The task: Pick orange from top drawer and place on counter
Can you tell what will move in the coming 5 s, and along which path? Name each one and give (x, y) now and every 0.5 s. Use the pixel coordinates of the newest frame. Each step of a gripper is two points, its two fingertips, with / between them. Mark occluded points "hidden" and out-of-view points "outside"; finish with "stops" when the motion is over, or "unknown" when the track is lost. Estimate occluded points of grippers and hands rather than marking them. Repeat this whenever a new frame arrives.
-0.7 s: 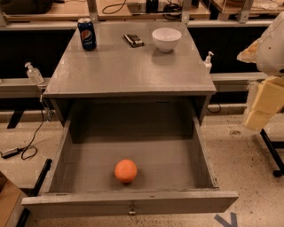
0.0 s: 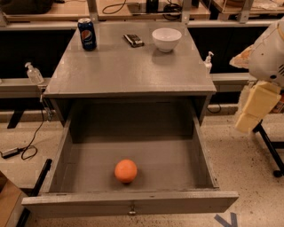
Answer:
robot gripper: (230, 63)/(240, 131) (208, 70)/(214, 131) (195, 77)/(198, 135) (185, 85)/(187, 141) (176, 93)/(176, 147) (168, 100)/(166, 151) (163, 107)/(163, 159) (156, 117)/(157, 169) (146, 129)/(147, 179) (135, 140)/(135, 187) (125, 147)/(124, 188)

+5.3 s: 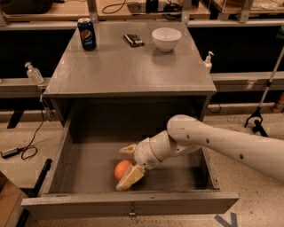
orange fruit: (126, 171) (128, 169) (137, 154) (148, 129) (159, 94) (161, 89) (159, 80) (158, 67) (158, 63) stops
robot gripper: (120, 151)/(118, 188) (119, 157)/(118, 178) (127, 143)/(126, 162) (136, 118)/(136, 139) (146, 84)/(147, 106) (148, 77)/(148, 99) (149, 67)/(146, 87) (151, 54)/(145, 72) (152, 50)/(144, 66) (155, 49)/(144, 66) (157, 49)/(145, 67)

